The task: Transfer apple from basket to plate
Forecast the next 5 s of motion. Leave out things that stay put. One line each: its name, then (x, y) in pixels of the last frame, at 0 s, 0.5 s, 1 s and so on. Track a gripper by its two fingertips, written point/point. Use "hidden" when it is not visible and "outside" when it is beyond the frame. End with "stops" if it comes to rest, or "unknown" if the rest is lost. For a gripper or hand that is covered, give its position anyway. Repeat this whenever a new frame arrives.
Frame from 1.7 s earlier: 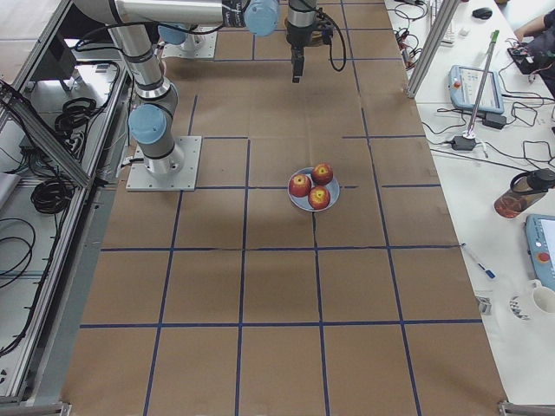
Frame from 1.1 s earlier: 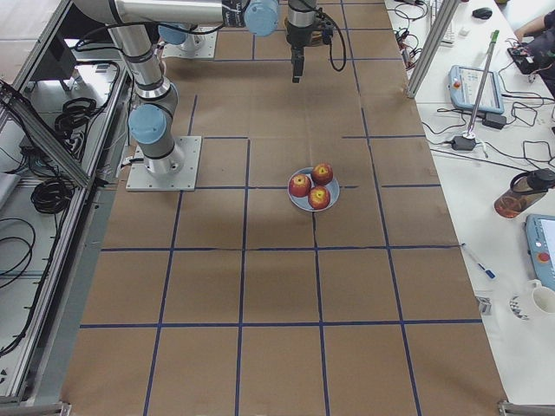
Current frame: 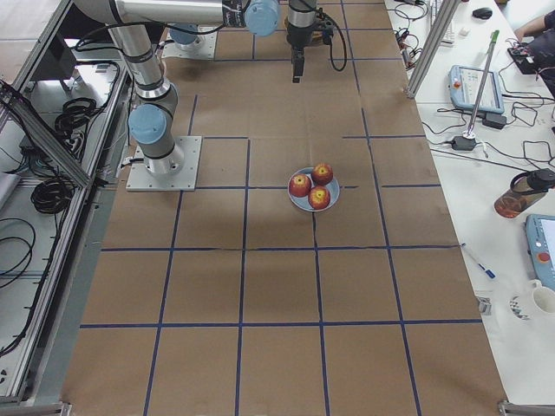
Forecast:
red-yellow apple: hidden hidden hidden hidden hidden hidden hidden (316, 57) (315, 75) (313, 85) (311, 88)
robot's left gripper: outside (313, 3)/(307, 13) (314, 13)/(308, 22) (308, 19)/(303, 28) (306, 25)/(302, 32) (309, 21)/(306, 27) (312, 23)/(311, 30) (315, 56)/(316, 64) (316, 79)/(317, 87) (312, 85)/(314, 93) (310, 88)/(311, 96)

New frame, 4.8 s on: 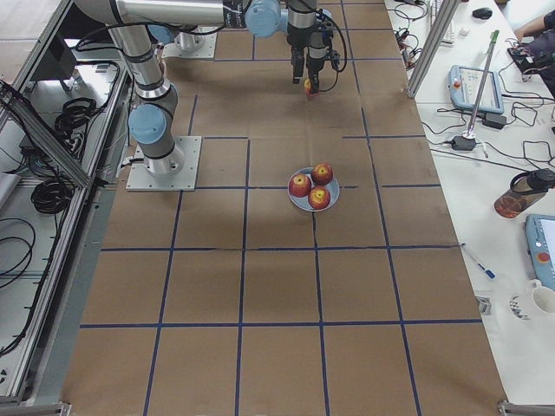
robot's left gripper: (311, 87)/(312, 95) (310, 87)/(311, 97) (314, 72)/(317, 85) (312, 25)/(315, 37) outside outside outside stops
robot's right gripper: (294, 66)/(296, 83) (294, 66)/(296, 83) (294, 66)/(296, 83) (294, 65)/(295, 83) (298, 62)/(298, 80) (304, 54)/(304, 69) (309, 64)/(309, 78) (313, 77)/(313, 92) (313, 83)/(313, 97) (314, 87)/(314, 97) (317, 79)/(318, 89)

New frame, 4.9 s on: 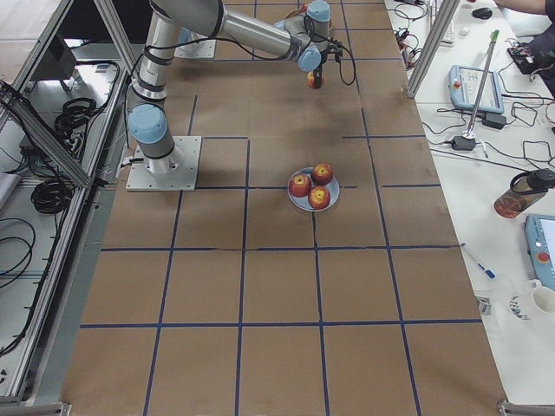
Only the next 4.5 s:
red-yellow apple: (315, 80) (320, 100) (322, 128) (319, 147) (317, 166) (316, 175) stops
robot's right gripper: (317, 81)/(317, 90) (322, 92)/(322, 102) (320, 138)/(324, 150) (314, 167)/(320, 179) (315, 172)/(321, 184) (316, 169)/(324, 186) (317, 152)/(327, 172) (305, 106)/(309, 125) (295, 70)/(296, 88) (293, 66)/(293, 83)

